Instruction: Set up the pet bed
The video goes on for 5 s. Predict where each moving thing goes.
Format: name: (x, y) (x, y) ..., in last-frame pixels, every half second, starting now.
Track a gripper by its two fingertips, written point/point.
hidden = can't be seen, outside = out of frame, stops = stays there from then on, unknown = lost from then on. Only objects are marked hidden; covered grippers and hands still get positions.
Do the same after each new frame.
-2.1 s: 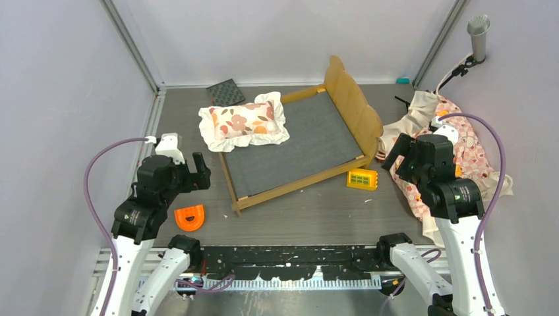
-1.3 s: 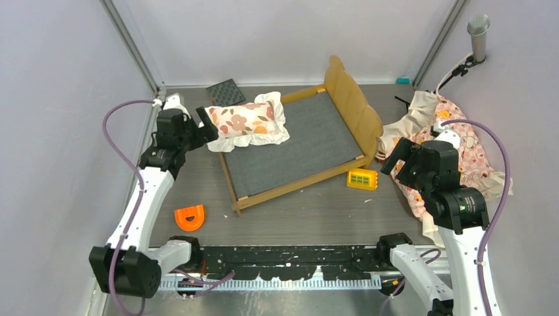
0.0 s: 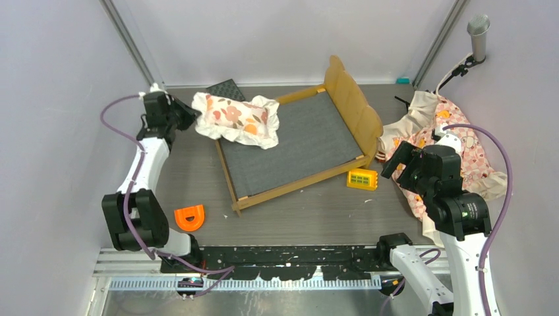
floral pillow with white ruffle: (237, 120) (208, 135) (180, 151) (160, 160) (155, 160) stops
pink checkered ruffled bed cover: (441, 161) (441, 161) (441, 161) (441, 161) (441, 161) (441, 161) (441, 161) (440, 159) (448, 138) (449, 111) (434, 96)
robot's left gripper: (199, 113)/(199, 112) (142, 108)/(143, 107) (122, 126)/(129, 117) (136, 131)/(155, 114) (198, 120)/(223, 115) (205, 124)/(231, 122) (209, 126)/(234, 125) (214, 129)/(237, 128) (212, 127)/(236, 127) (203, 130)/(227, 130) (193, 139)/(219, 138)
robot's right gripper: (386, 164)/(413, 176) (386, 164)/(413, 176) (386, 163)/(414, 176) (399, 156)/(427, 173) (449, 141)/(471, 166) (439, 141)/(456, 164) (449, 137)/(466, 159) (450, 147)/(459, 158) (474, 118)/(474, 118) (498, 51)/(498, 51) (466, 9)/(466, 9)

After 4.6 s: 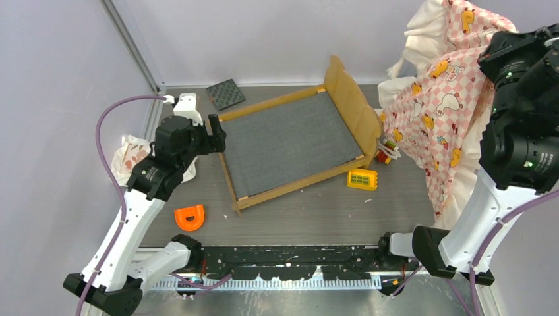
pink checkered ruffled bed cover: (447, 103) (429, 93) (409, 81) (358, 77) (220, 116) (263, 138) (285, 145) stops
robot's left gripper: (200, 134)/(225, 133) (193, 142)/(219, 140) (207, 139)/(230, 138) (198, 140)/(221, 140) (159, 160)/(186, 154) (173, 155)/(201, 150) (204, 146)/(228, 142) (218, 156)/(235, 150) (224, 158)/(241, 151) (227, 159)/(243, 153) (229, 158)/(246, 151)
robot's right gripper: (500, 34)/(500, 34) outside outside outside (227, 50)/(227, 50) (315, 72)/(332, 75) (332, 77)/(359, 81) (332, 99)/(358, 101) (314, 109)/(341, 105) (314, 101)/(337, 94) (318, 105)/(338, 96)

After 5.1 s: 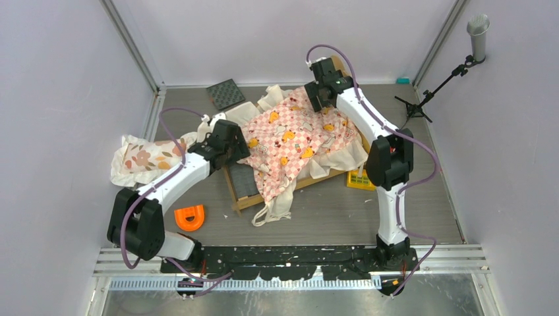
pink checkered ruffled bed cover: (286, 144) (289, 144) (293, 140) (284, 120) (272, 124) (281, 130) (275, 140) stops
robot's left gripper: (229, 158)/(246, 151) (234, 155)/(242, 152) (238, 135)/(239, 135) (217, 108)/(218, 108) (187, 108)/(188, 108) (208, 115)/(209, 115) (199, 116)/(225, 114) (194, 120)/(222, 118) (199, 141)/(225, 139) (201, 143)/(227, 141) (201, 145)/(227, 143)
robot's right gripper: (320, 107)/(340, 98) (326, 108)/(330, 106) (330, 95)/(330, 95) (345, 65)/(345, 65) (353, 70)/(353, 70) (343, 78)/(343, 78) (333, 85)/(350, 83) (329, 81)/(352, 78) (318, 118)/(338, 114) (319, 130)/(335, 128) (327, 136)/(328, 136)

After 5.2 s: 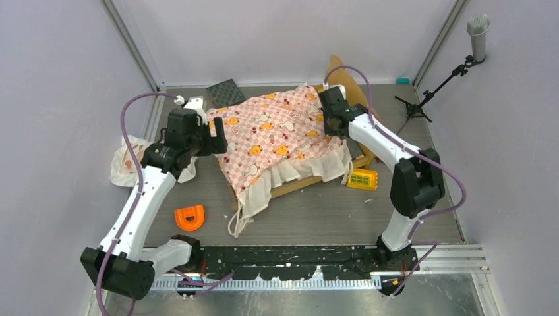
robot's left gripper: (201, 145)/(227, 143) (204, 145)/(229, 143) (208, 146)/(232, 145) (212, 166)/(232, 164) (228, 206)/(244, 206) (234, 221)/(250, 222) (233, 221)/(244, 222) (244, 219)/(245, 219) (243, 190)/(244, 191) (239, 180)/(240, 181) (236, 186)/(237, 187)
robot's right gripper: (334, 131)/(334, 131) (352, 123)/(352, 123) (354, 126)/(364, 126) (318, 132)/(339, 128) (304, 160)/(323, 155) (306, 162)/(326, 158) (306, 163)/(325, 159) (309, 164)/(328, 160) (313, 169)/(331, 166) (300, 180)/(315, 177) (267, 198)/(276, 194)

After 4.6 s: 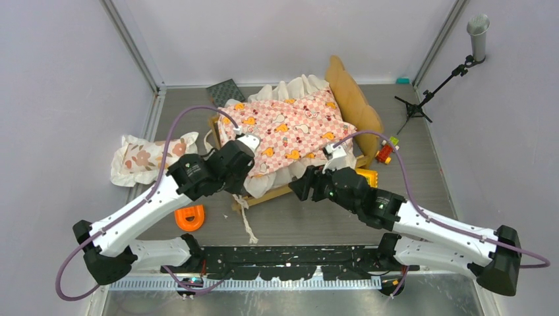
robot's left gripper: (238, 181)/(239, 182) (234, 189)/(235, 190) (231, 190)/(232, 191) (229, 186)/(230, 186) (228, 185)/(229, 185) (225, 173)/(226, 173) (224, 168)/(225, 168) (222, 166)/(223, 167) (222, 159)/(223, 160) stops
robot's right gripper: (290, 184)/(304, 180) (261, 203)/(269, 199) (244, 204)/(253, 199) (236, 199)/(249, 193) (233, 195)/(240, 192) (235, 196)/(243, 193) (241, 193)/(242, 192) (252, 161)/(252, 161) (255, 154)/(255, 154) (253, 152)/(253, 152) (251, 147)/(251, 147)

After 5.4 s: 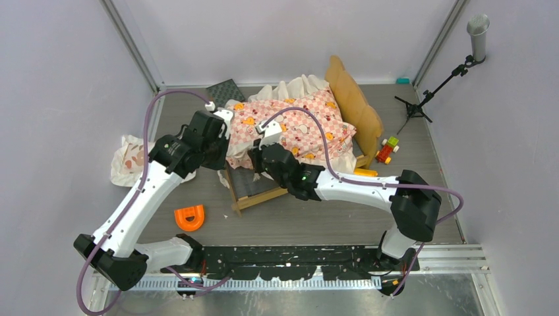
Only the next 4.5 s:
robot's left gripper: (222, 161)/(223, 161) (223, 161)/(224, 162) (225, 166)/(226, 167) (226, 167)/(227, 168) (226, 168)/(227, 169) (227, 172)/(228, 173) (228, 175)/(229, 175) (229, 178)/(230, 178) (230, 183)/(231, 183) (234, 194)/(235, 194)
robot's right gripper: (251, 151)/(251, 151) (253, 151)/(253, 151) (254, 158)/(254, 158) (254, 163)/(254, 163) (255, 166)/(255, 166) (256, 167)/(256, 167) (255, 171)/(255, 171) (260, 179)/(260, 179) (258, 187)/(258, 187) (256, 190)/(264, 186)

